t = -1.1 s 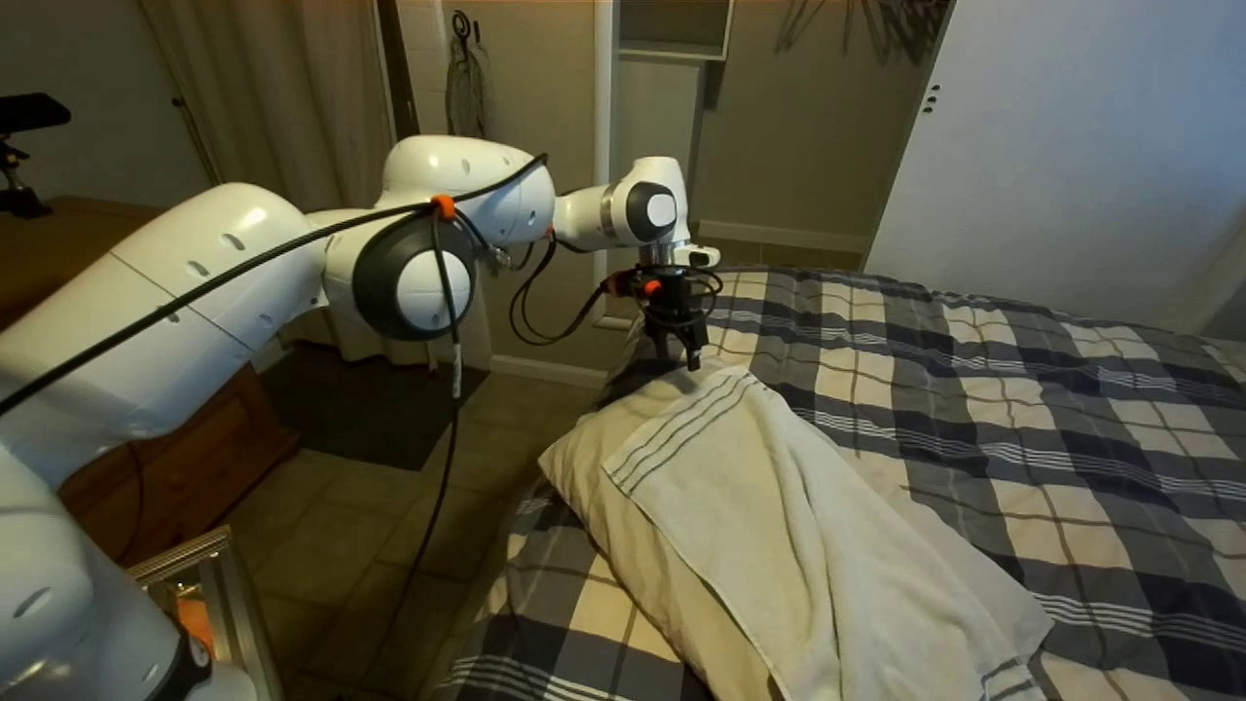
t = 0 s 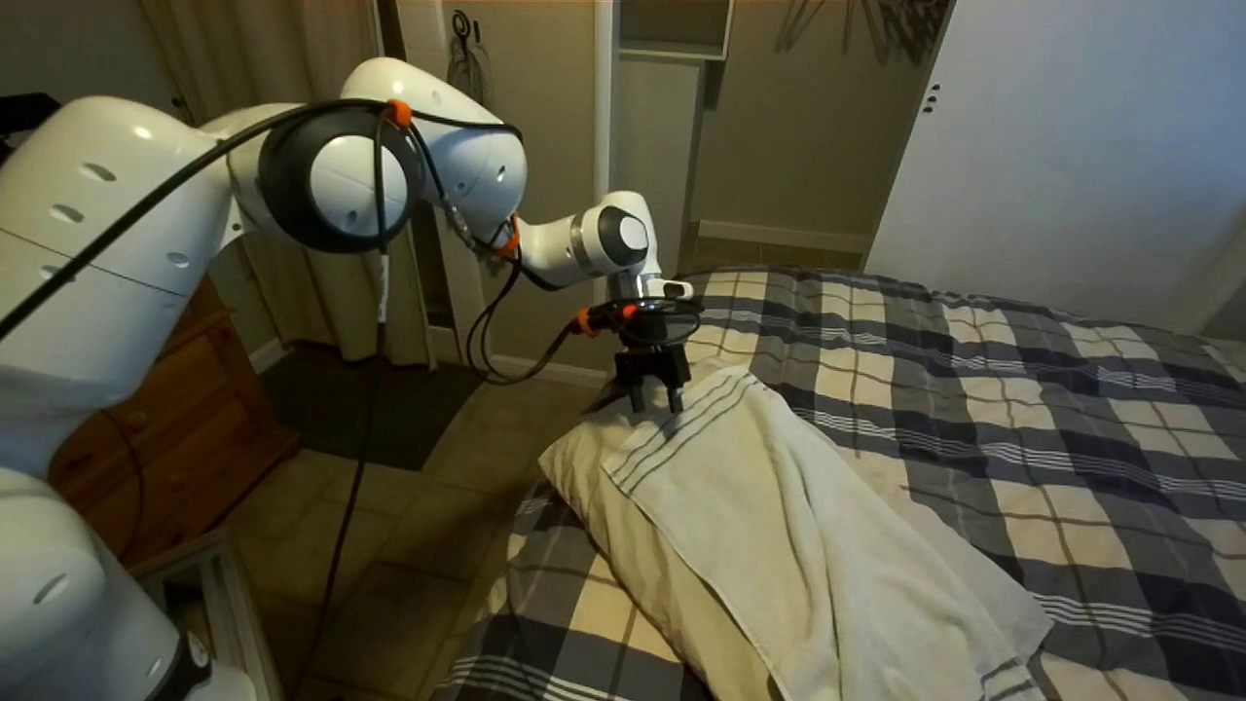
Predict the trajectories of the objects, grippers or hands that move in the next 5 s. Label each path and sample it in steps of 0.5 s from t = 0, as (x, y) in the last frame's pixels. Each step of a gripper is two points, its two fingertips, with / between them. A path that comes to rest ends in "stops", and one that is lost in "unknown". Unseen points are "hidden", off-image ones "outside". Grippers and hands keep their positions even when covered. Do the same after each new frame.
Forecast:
white striped towel: (825, 553) (825, 553) (825, 553) (825, 553) (825, 553) (822, 552) (815, 550) (809, 549) stops
gripper: (678, 410)/(643, 411) (663, 436)/(627, 435) (663, 444)/(628, 439) (662, 446)/(627, 440) (652, 456)/(634, 453) (644, 457)/(642, 457) (622, 431)/(621, 430) (603, 423)/(601, 422) (587, 421)/(585, 421) (585, 424)/(579, 422) (629, 387)/(603, 380)

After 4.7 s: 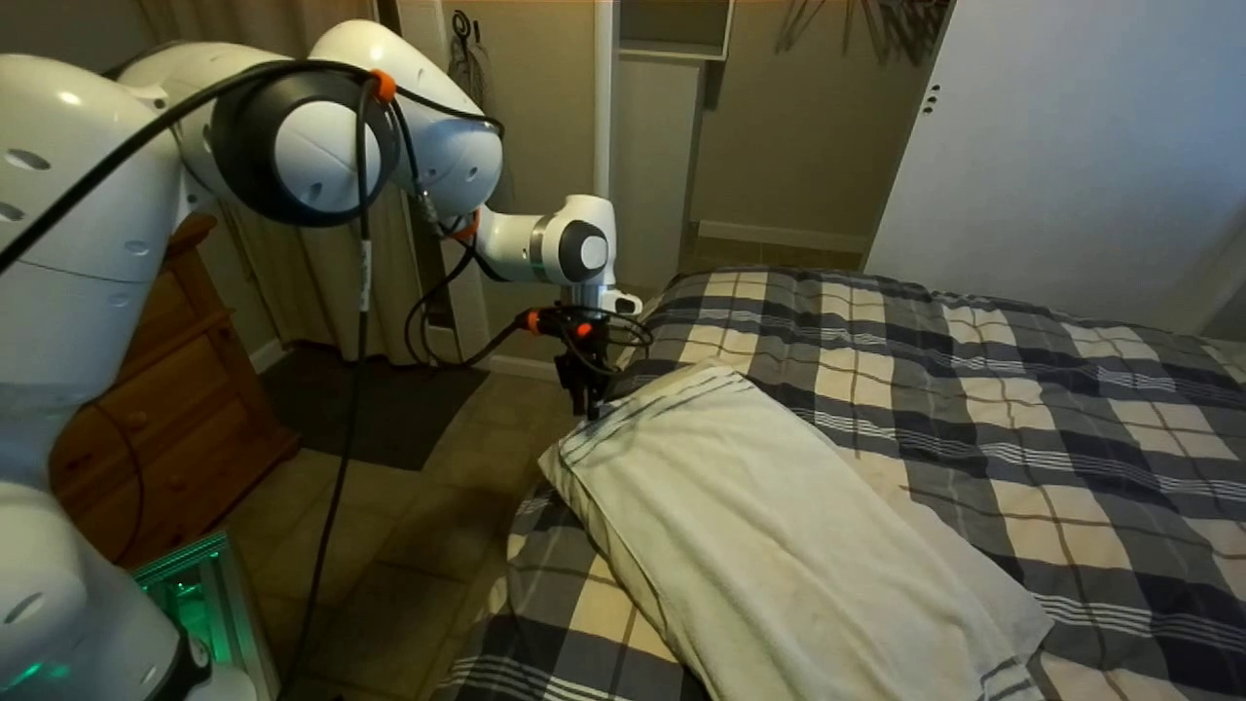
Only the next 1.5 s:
gripper: (595, 420)/(582, 415) (654, 365)/(622, 359) (706, 308)/(674, 312) (710, 305)/(689, 305)

